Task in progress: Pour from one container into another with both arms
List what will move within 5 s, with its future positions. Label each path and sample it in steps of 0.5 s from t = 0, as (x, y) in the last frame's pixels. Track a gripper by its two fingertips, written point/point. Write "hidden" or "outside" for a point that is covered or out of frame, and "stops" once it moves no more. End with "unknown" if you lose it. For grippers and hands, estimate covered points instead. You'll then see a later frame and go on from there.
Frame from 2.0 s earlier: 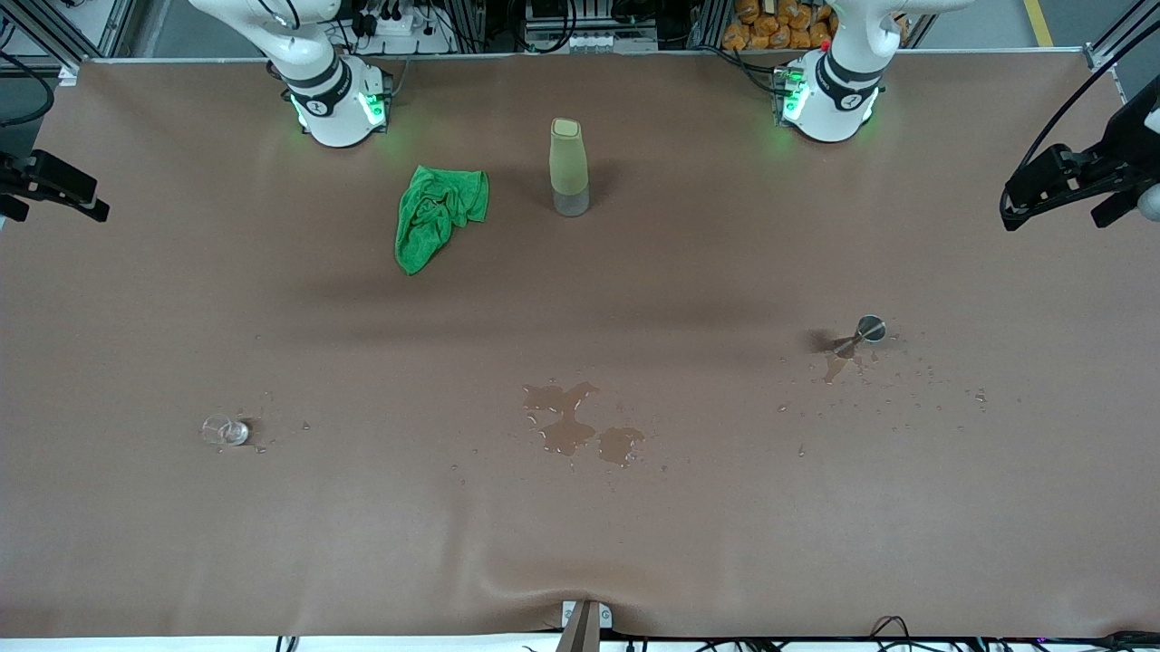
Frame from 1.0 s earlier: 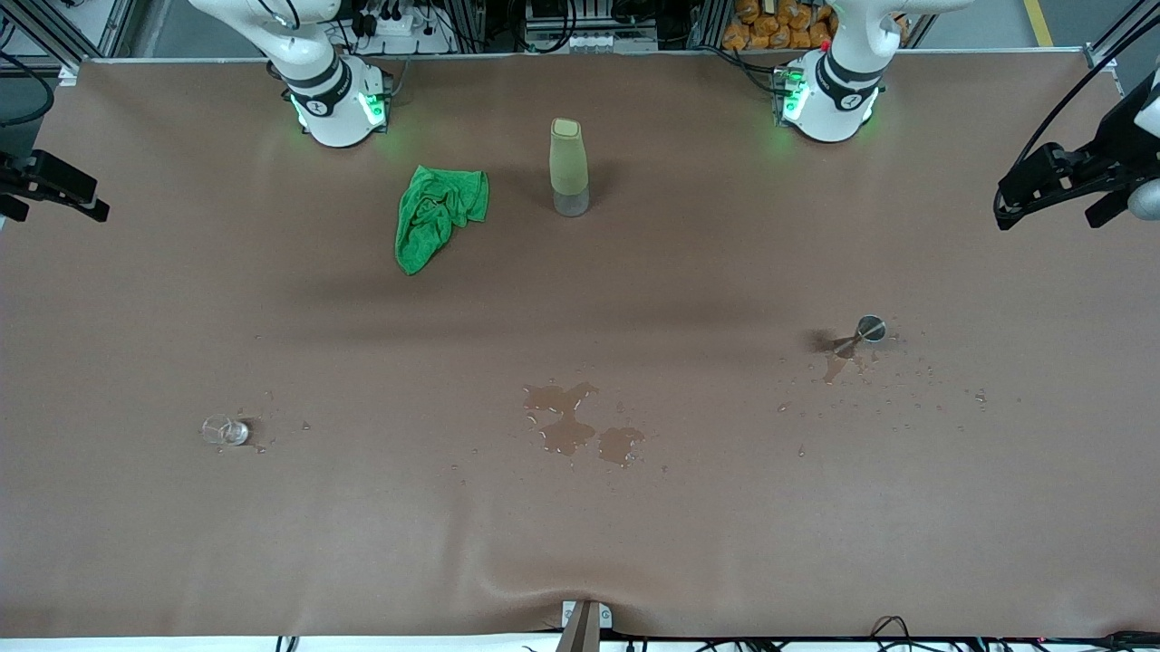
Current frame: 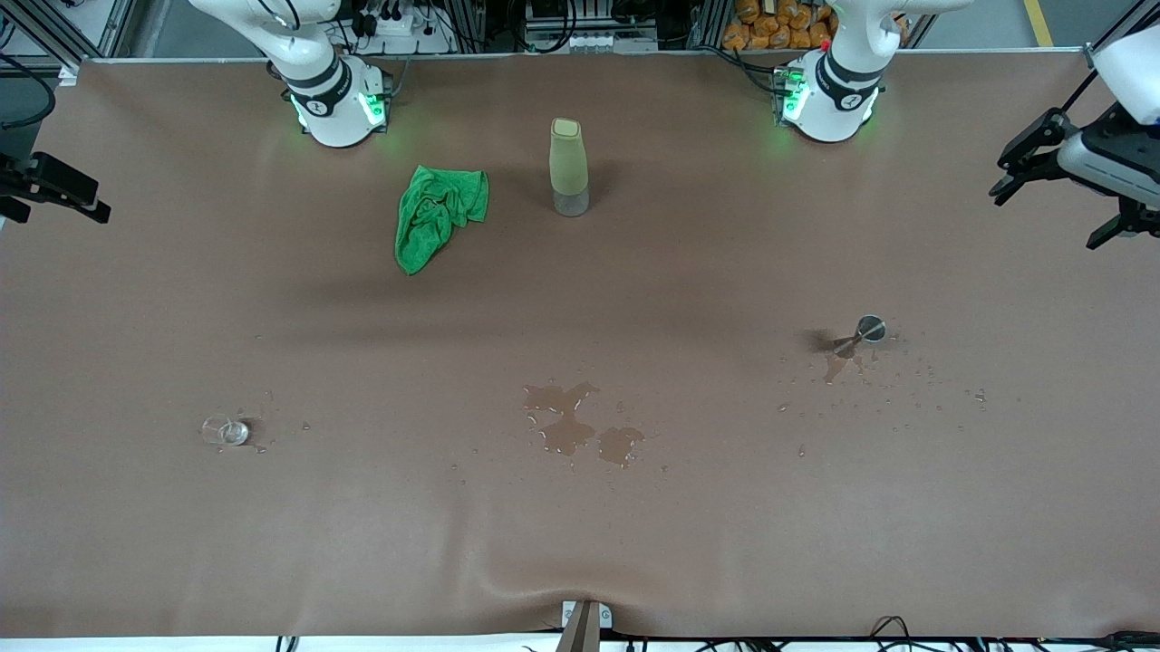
robot's left gripper: (1001, 202)/(1085, 242) (1016, 191)/(1078, 253) (1031, 186)/(1085, 253) (1064, 190)/(1109, 258) (1040, 200)/(1068, 266) (1014, 208)/(1031, 271) (1009, 215)/(1020, 276) (991, 235)/(999, 293) (953, 277)/(964, 331) (919, 303)/(935, 352) (889, 318)/(905, 365)
robot's right gripper: (33, 215)/(108, 216) (34, 216)/(108, 217) (35, 216)/(108, 217) (34, 217)/(107, 218) (32, 221)/(100, 223) (30, 248)/(99, 238) (4, 270)/(63, 244) (17, 297)/(53, 260) (65, 345)/(87, 305) (102, 387)/(128, 346) (133, 419)/(165, 376)

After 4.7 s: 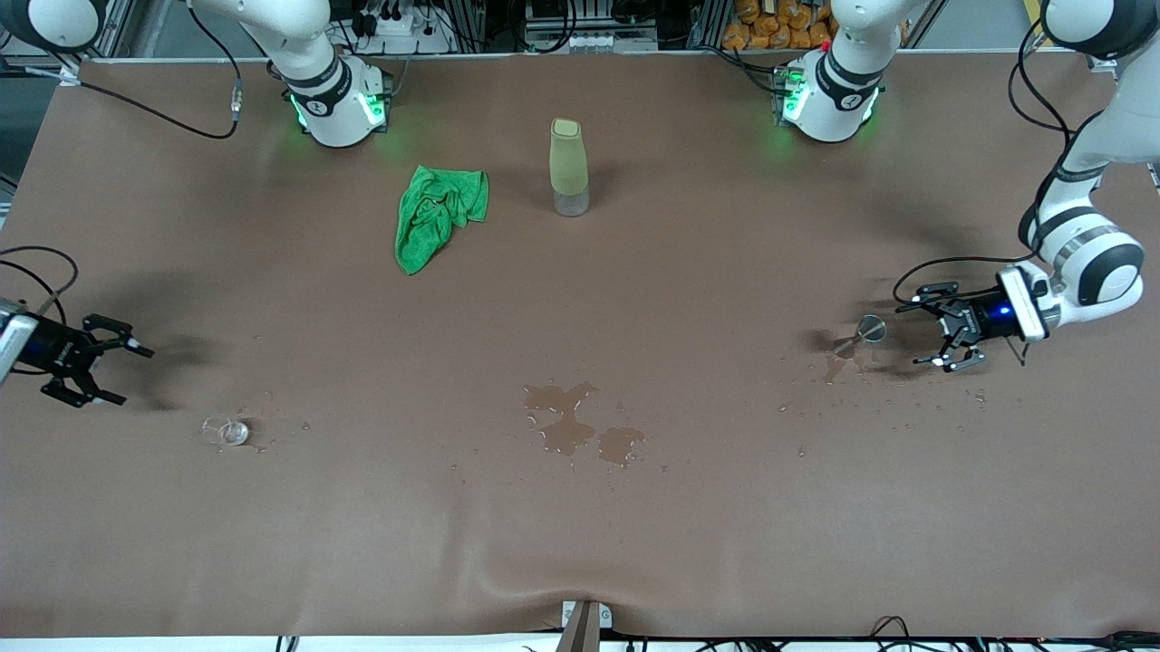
small clear glass: (227, 431) (227, 431) (227, 431) (227, 431) (227, 431) (227, 431) (225, 433) (221, 439) (221, 444) (251, 461) (309, 475)
metal jigger: (861, 337) (861, 337) (861, 337) (861, 337) (862, 340) (865, 346) (866, 350) (867, 352) (838, 347) (767, 350) (718, 348)
robot's left gripper: (901, 312)/(918, 360) (878, 320)/(895, 367) (862, 320)/(879, 365) (850, 321)/(867, 367) (847, 332)/(859, 363) (848, 346)/(852, 356) (845, 352)/(849, 363) (854, 358)/(858, 370) (823, 344)/(827, 356) (741, 352)/(745, 365) (690, 353)/(696, 365)
robot's right gripper: (123, 398)/(149, 355) (148, 428)/(181, 385) (181, 438)/(214, 399) (197, 461)/(234, 422) (206, 462)/(243, 424) (210, 466)/(248, 429) (216, 471)/(253, 435) (233, 465)/(247, 451) (234, 468)/(241, 462) (278, 485)/(284, 478) (338, 499)/(343, 491)

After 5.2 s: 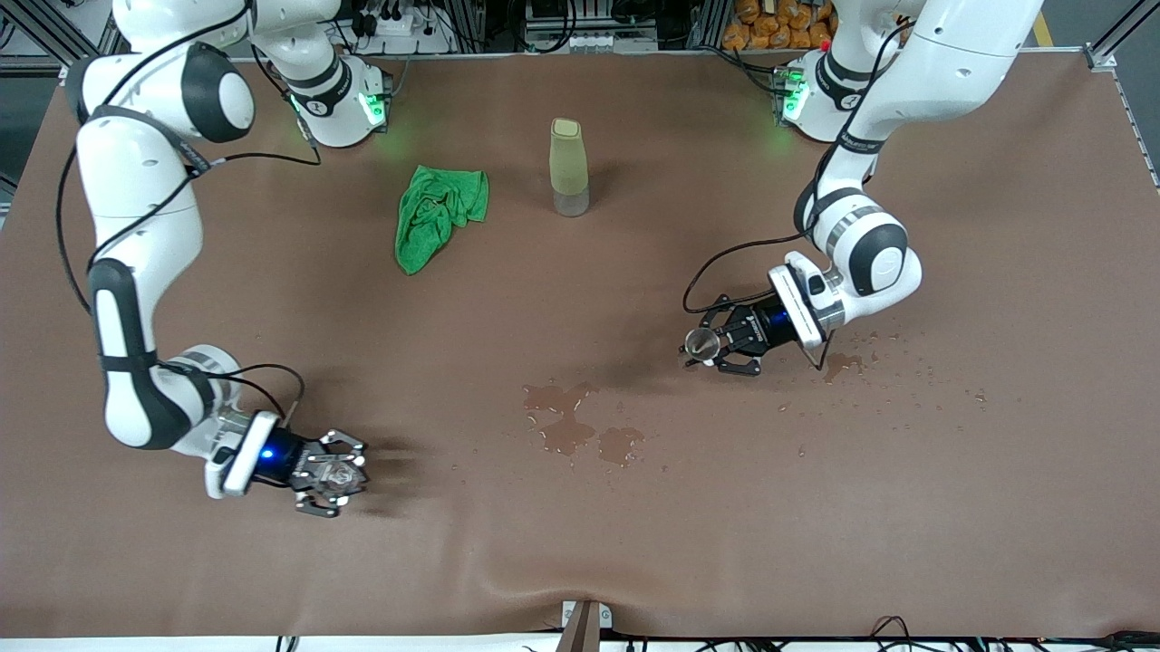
small clear glass: (337, 475) (427, 457) (500, 433) (554, 413) (596, 394) (624, 375) (636, 344) (642, 332) stops
metal jigger: (700, 346) (678, 340) (674, 346) (660, 361) (651, 371) (650, 378) (643, 391) stops
robot's left gripper: (680, 353)/(686, 364) (658, 343)/(663, 355) (657, 355)/(662, 367) (644, 362)/(648, 375) (634, 376)/(637, 388) (635, 383)/(638, 396) (628, 393)/(631, 406) stops
robot's right gripper: (375, 493)/(379, 484) (468, 470)/(469, 460) (539, 439)/(539, 428) (601, 415)/(601, 404) (639, 404)/(640, 393) (669, 385)/(671, 374) (675, 350)/(677, 339) (683, 330)/(685, 321) stops

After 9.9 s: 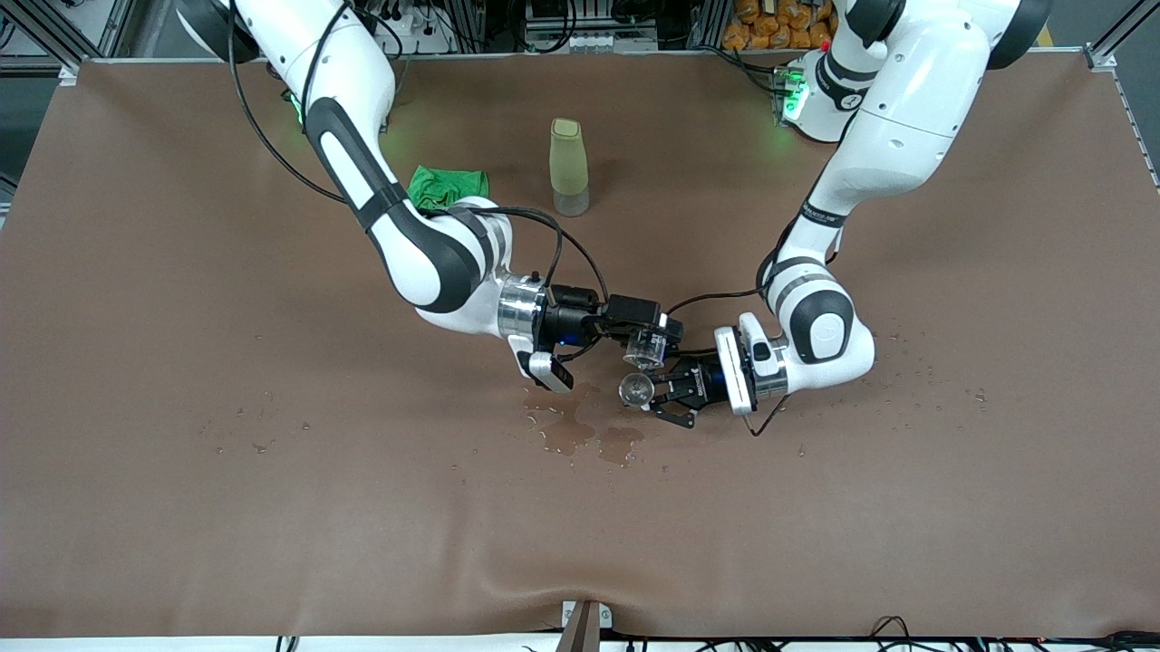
small clear glass: (645, 350) (643, 353) (641, 356) (640, 357) (640, 357) (640, 357) (588, 391) (475, 404) (361, 416) (252, 415) (224, 424)
metal jigger: (636, 391) (636, 391) (636, 391) (636, 391) (636, 391) (640, 393) (647, 398) (707, 393) (767, 387) (812, 370) (842, 360)
robot's left gripper: (621, 391)/(623, 404) (621, 392)/(623, 404) (621, 392)/(624, 405) (621, 392)/(624, 405) (621, 392)/(624, 405) (624, 394)/(627, 407) (631, 399)/(635, 412) (679, 406)/(682, 419) (750, 387)/(751, 400) (797, 368)/(798, 380) (828, 360)/(829, 371)
robot's right gripper: (697, 335)/(697, 332) (694, 341)/(693, 338) (695, 340)/(693, 337) (694, 342)/(692, 340) (693, 343)/(692, 341) (693, 343)/(691, 340) (635, 381)/(635, 375) (540, 408)/(541, 401) (401, 411)/(402, 403) (285, 416)/(286, 408) (263, 430)/(266, 422)

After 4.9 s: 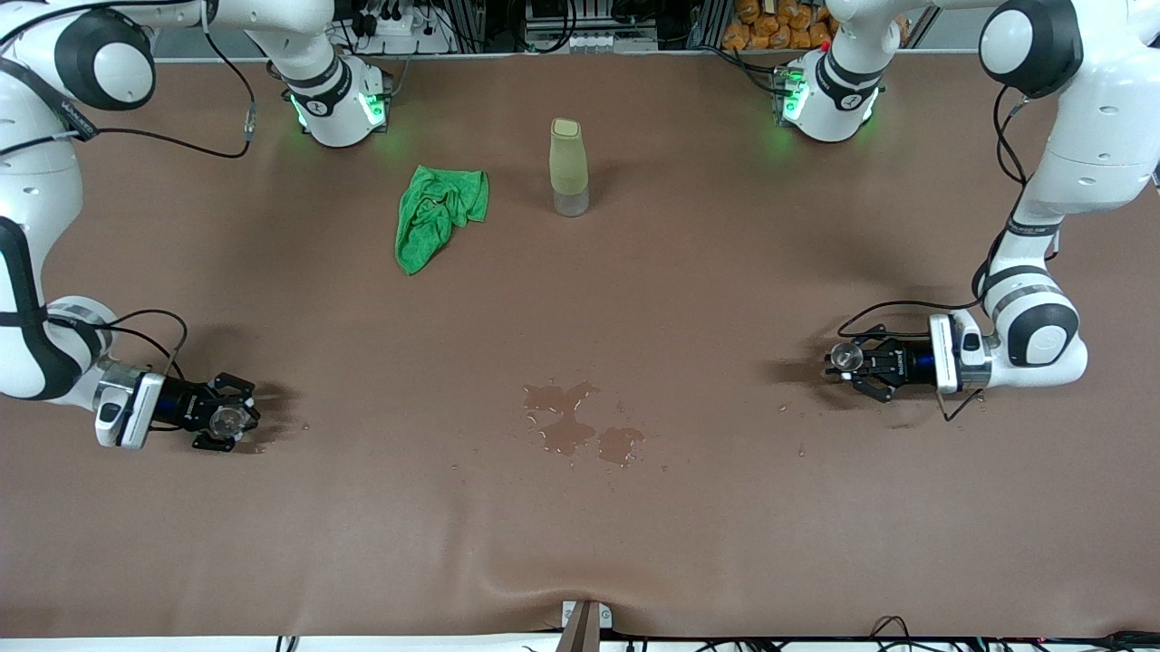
small clear glass: (227, 422) (205, 440) (210, 444) stops
robot's left gripper: (825, 360)/(826, 371) (832, 357)/(833, 368) (829, 352)/(830, 363) (831, 350)/(832, 362) (831, 344)/(832, 364) (842, 341)/(844, 369) (878, 333)/(883, 382) (934, 341)/(937, 384) (1028, 320)/(1036, 354) (1056, 294)/(1079, 315) (1051, 251)/(1098, 254)
robot's right gripper: (264, 426)/(266, 419) (234, 457)/(239, 449) (242, 460)/(247, 453) (227, 473)/(245, 448) (195, 487)/(229, 443) (160, 485)/(193, 437) (131, 476)/(166, 424) (124, 427)/(168, 377) (127, 332)/(183, 295) (112, 258)/(174, 245) (52, 208)/(125, 206)

